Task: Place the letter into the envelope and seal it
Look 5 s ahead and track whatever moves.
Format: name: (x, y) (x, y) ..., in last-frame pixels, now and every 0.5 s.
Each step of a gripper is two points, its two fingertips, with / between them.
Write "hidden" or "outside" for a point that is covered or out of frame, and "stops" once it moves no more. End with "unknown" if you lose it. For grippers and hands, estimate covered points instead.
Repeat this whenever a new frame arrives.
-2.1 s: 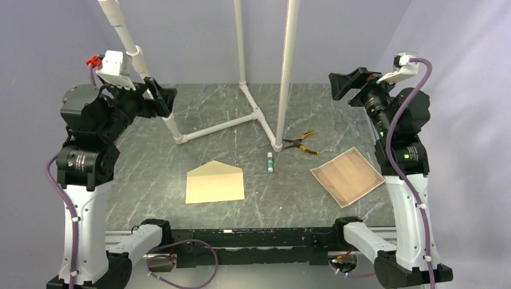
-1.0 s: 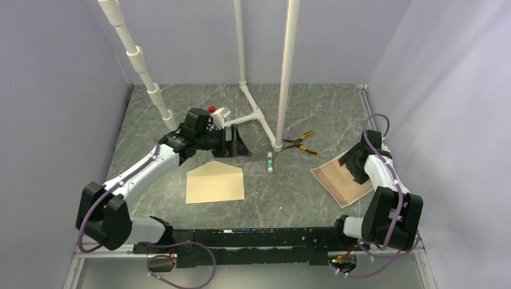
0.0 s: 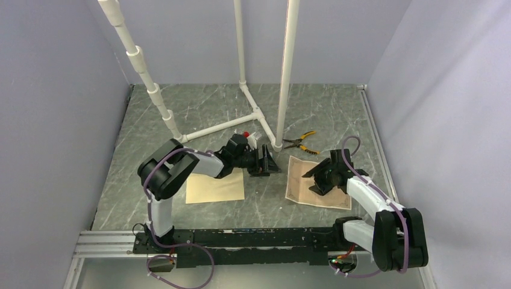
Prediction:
brown and cream letter sheet: (319, 184) (318, 184) (316, 187) (298, 164) (285, 150) (279, 152) (276, 157) (279, 154) (277, 150) (273, 146) (271, 142)
robot's left gripper: (270, 174)/(281, 171) (284, 184)/(292, 182) (287, 186)/(287, 186) (277, 158)/(277, 158) (255, 141)/(255, 141) (248, 150)/(248, 150) (246, 150)/(246, 150) (242, 138)/(244, 156) (245, 136)/(246, 137) (239, 128)/(239, 128) (238, 132)/(238, 132)
robot's right gripper: (304, 177)/(311, 188) (303, 177)/(310, 188) (304, 179)/(312, 188) (298, 138)/(312, 143) (294, 137)/(305, 120) (286, 146)/(294, 128) (283, 150)/(284, 148) (284, 147)/(284, 147) (282, 146)/(282, 145) (284, 150)/(287, 144) (280, 141)/(281, 139)

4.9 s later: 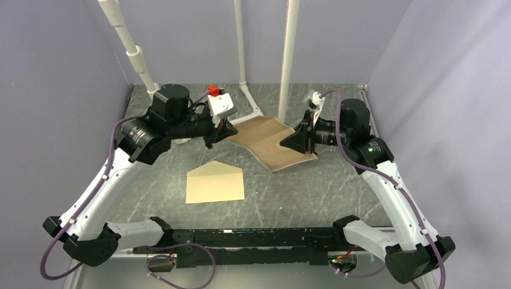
brown and cream letter sheet: (271, 142) (276, 141) (271, 154) (270, 163) (274, 167) (276, 161) (275, 155) (271, 153) (264, 152) (261, 157) (259, 162)
robot's left gripper: (238, 131)/(238, 131) (234, 126)/(240, 152) (241, 111)/(250, 137) (256, 124)/(259, 146) (260, 147)/(258, 163) (259, 155)/(259, 162) (256, 156)/(256, 158) (251, 158)/(251, 158) (246, 157)/(246, 157) (246, 163)/(246, 163) (244, 168)/(244, 168)
robot's right gripper: (280, 142)/(282, 139) (283, 133)/(283, 132) (281, 140)/(281, 140) (280, 142)/(280, 142) (278, 145)/(278, 145) (278, 147)/(278, 146) (278, 147)/(278, 147) (280, 142)/(282, 134) (285, 140)/(292, 118) (269, 153)/(270, 129) (263, 156)/(263, 152)

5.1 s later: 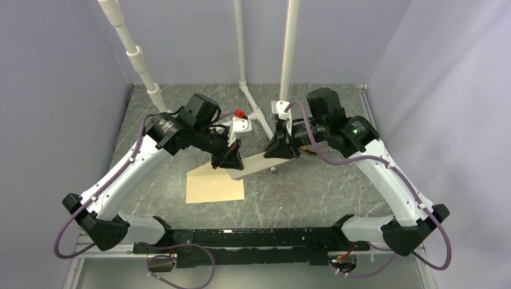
brown and cream letter sheet: (259, 163) (260, 162) (263, 160) (261, 150) (260, 136) (258, 123) (263, 121) (263, 124) (265, 121) (264, 127) (259, 144)
robot's left gripper: (243, 168)/(243, 168) (243, 164)/(243, 173) (253, 165)/(253, 165) (250, 152)/(250, 152) (254, 131)/(254, 131) (260, 136)/(260, 136) (260, 136)/(260, 136) (260, 136)/(260, 136) (255, 133)/(259, 138) (237, 122)/(250, 141) (252, 137)/(256, 153)
robot's right gripper: (264, 156)/(264, 153) (267, 156)/(267, 156) (267, 156)/(267, 156) (272, 149)/(284, 128) (268, 118)/(283, 116) (258, 116)/(262, 112) (267, 125)/(267, 116) (269, 120)/(269, 116) (270, 116)/(270, 116) (267, 121)/(267, 121) (262, 136)/(262, 136)

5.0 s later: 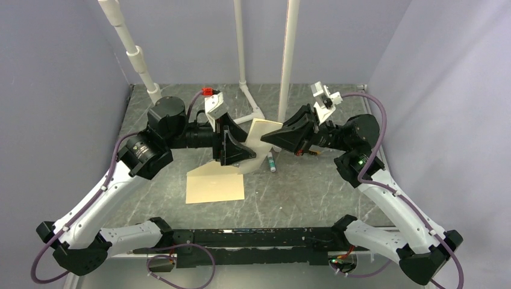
brown and cream letter sheet: (259, 146) (258, 141) (257, 136) (255, 133) (253, 133) (252, 137) (250, 150) (251, 156) (254, 141) (258, 125) (263, 109)
robot's left gripper: (253, 139)/(256, 154) (256, 146)/(256, 146) (257, 141)/(257, 141) (254, 132)/(256, 138) (258, 133)/(258, 133) (254, 130)/(254, 130) (253, 152)/(253, 152) (254, 158)/(254, 158) (255, 152)/(255, 152) (255, 138)/(259, 156) (250, 122)/(258, 133)
robot's right gripper: (261, 136)/(261, 135) (260, 136)/(260, 132) (259, 153)/(258, 142) (255, 150)/(255, 150) (255, 156)/(255, 155) (257, 167)/(256, 162) (258, 152)/(260, 136) (259, 128)/(259, 128) (258, 138)/(260, 120) (260, 125)/(260, 125) (291, 94)/(291, 93)

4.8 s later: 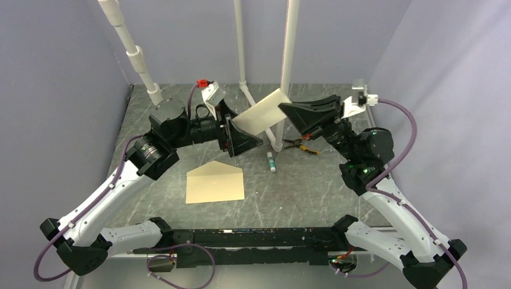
brown and cream letter sheet: (261, 113) (266, 102) (266, 117) (267, 136) (265, 156) (262, 160) (259, 150) (248, 145) (240, 144) (247, 156) (256, 169)
pale yellow envelope: (215, 184) (215, 184) (215, 184) (215, 184) (215, 184) (215, 184) (215, 184) (215, 184) (215, 184) (220, 185) (225, 186)
robot's left gripper: (255, 126)/(263, 140) (247, 117)/(253, 127) (249, 117)/(250, 120) (253, 124)/(253, 124) (253, 151)/(253, 151) (251, 157)/(251, 157) (231, 133)/(246, 151) (187, 187)/(209, 178) (192, 209)/(211, 196) (192, 205)/(210, 192) (192, 196)/(211, 185)
robot's right gripper: (280, 102)/(280, 102) (296, 91)/(296, 91) (295, 99)/(295, 98) (285, 102)/(298, 93) (257, 148)/(263, 124) (261, 164)/(261, 152) (255, 150)/(255, 150) (246, 142)/(247, 142) (239, 144)/(240, 144) (241, 156)/(241, 156) (249, 174)/(249, 174)

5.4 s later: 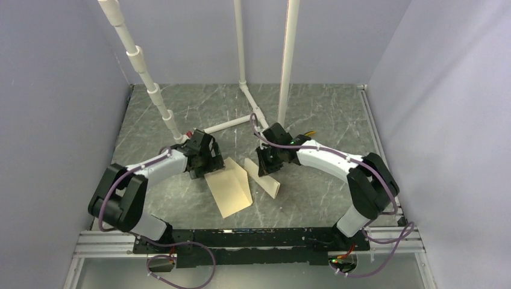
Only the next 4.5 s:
brown and cream letter sheet: (262, 178) (253, 158) (245, 166) (245, 172) (243, 175) (243, 176) (242, 178) stops
robot's left gripper: (203, 175)/(223, 169) (200, 177)/(219, 170) (207, 190)/(218, 184) (211, 192)/(219, 187) (210, 199)/(218, 192) (215, 198)/(223, 190) (216, 197)/(223, 190) (216, 197)/(222, 190) (214, 193)/(220, 187) (213, 191)/(220, 183)
robot's right gripper: (260, 174)/(260, 174) (251, 156)/(251, 156) (242, 163)/(242, 163) (246, 170)/(246, 170) (244, 172)/(245, 172) (246, 170)/(246, 170) (245, 176)/(245, 176) (244, 177)/(244, 177) stops

